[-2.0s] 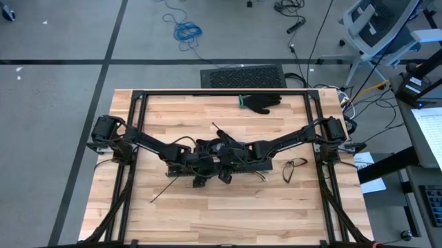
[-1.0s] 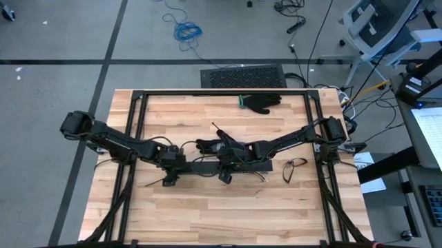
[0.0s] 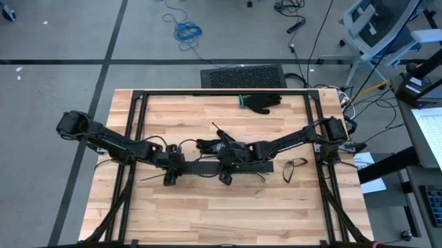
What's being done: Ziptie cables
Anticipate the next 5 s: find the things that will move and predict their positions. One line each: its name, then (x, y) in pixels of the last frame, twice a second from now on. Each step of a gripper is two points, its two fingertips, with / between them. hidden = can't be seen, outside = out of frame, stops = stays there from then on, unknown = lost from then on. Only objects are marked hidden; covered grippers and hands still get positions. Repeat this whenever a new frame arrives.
robot's right gripper: (218, 169)/(219, 166) (216, 165)/(217, 163) (212, 160)/(213, 157) (214, 165)/(216, 162) (218, 164)/(219, 162) (223, 169)/(224, 166) (224, 167)/(225, 164) (229, 166)/(230, 163) (230, 165)/(231, 162) (229, 163)/(230, 160) (226, 158)/(227, 155)

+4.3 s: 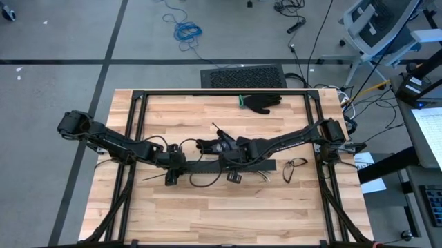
robot's right gripper: (233, 163)/(234, 160) (226, 161)/(227, 158) (227, 157)/(229, 154) (232, 164)/(233, 161) (229, 169)/(230, 166) (226, 164)/(227, 162) (226, 165)/(228, 163) (213, 162)/(213, 162) (218, 160)/(218, 160) (233, 162)/(233, 162) (218, 164)/(218, 164)

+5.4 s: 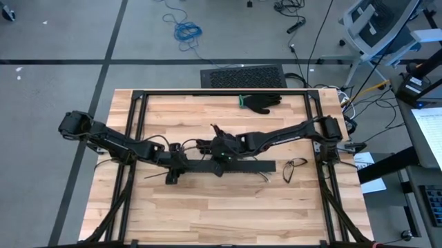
black zip tie: (173, 171) (173, 174) (176, 176) (175, 182) (177, 178) (175, 175) stops
robot's right gripper: (213, 158)/(213, 158) (218, 166)/(218, 166) (228, 158)/(228, 158) (232, 155)/(232, 155) (232, 154)/(232, 154) (232, 155)/(232, 155) (231, 157)/(231, 157) (220, 163)/(220, 163) (233, 166)/(233, 166) (220, 168)/(220, 168) (211, 167)/(211, 167)

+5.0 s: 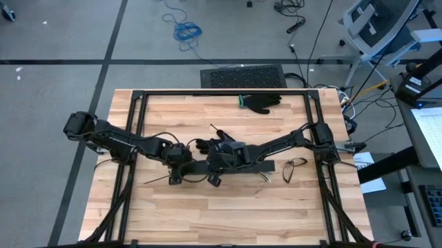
black zip tie: (173, 174) (172, 175) (175, 174) (176, 172) (178, 170) (178, 169) (178, 169) (176, 169) (174, 169) (175, 171) (183, 175)
robot's right gripper: (211, 167)/(211, 167) (211, 167)/(211, 167) (211, 167)/(211, 167) (212, 167)/(212, 167) (227, 156)/(227, 156) (231, 161)/(231, 161) (227, 165)/(227, 165) (211, 166)/(211, 166) (198, 161)/(198, 161) (226, 152)/(226, 152) (238, 170)/(238, 170)

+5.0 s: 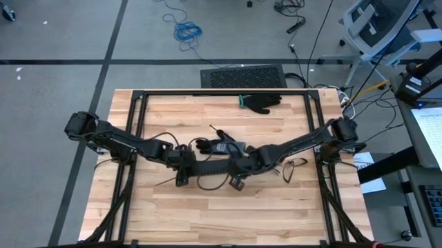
robot's left gripper: (192, 165)/(192, 175) (195, 169)/(195, 179) (195, 168)/(196, 179) (195, 168)/(195, 179) (191, 169)/(192, 181) (188, 169)/(189, 185) (186, 167)/(188, 182) (190, 166)/(190, 181) (190, 166)/(191, 178) stops
robot's right gripper: (238, 170)/(238, 170) (230, 169)/(230, 169) (229, 167)/(229, 167) (210, 171)/(210, 171) (209, 168)/(209, 168) (208, 168)/(208, 168) (209, 168)/(209, 168) (209, 168)/(209, 168) (209, 168)/(209, 168) (208, 168)/(208, 168) (219, 165)/(219, 165)

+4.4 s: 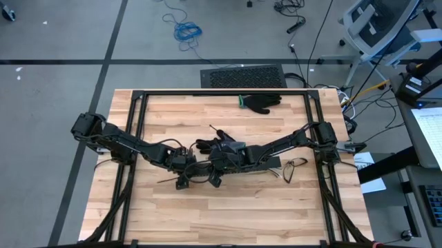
black zip tie: (186, 176) (186, 176) (185, 176) (185, 176) (185, 180) (184, 185) (186, 180) stops
robot's left gripper: (190, 166)/(191, 177) (190, 166)/(191, 177) (190, 166)/(191, 177) (190, 166)/(191, 177) (189, 172)/(189, 184) (188, 171)/(188, 186) (186, 167)/(188, 182) stops
robot's right gripper: (209, 168)/(209, 168) (211, 165)/(211, 165) (224, 164)/(224, 164) (211, 168)/(211, 168) (206, 166)/(206, 166) (206, 166)/(206, 166) (205, 166)/(205, 166) (205, 166)/(205, 166) (205, 166)/(205, 166) (209, 165)/(209, 165) (233, 161)/(233, 161)

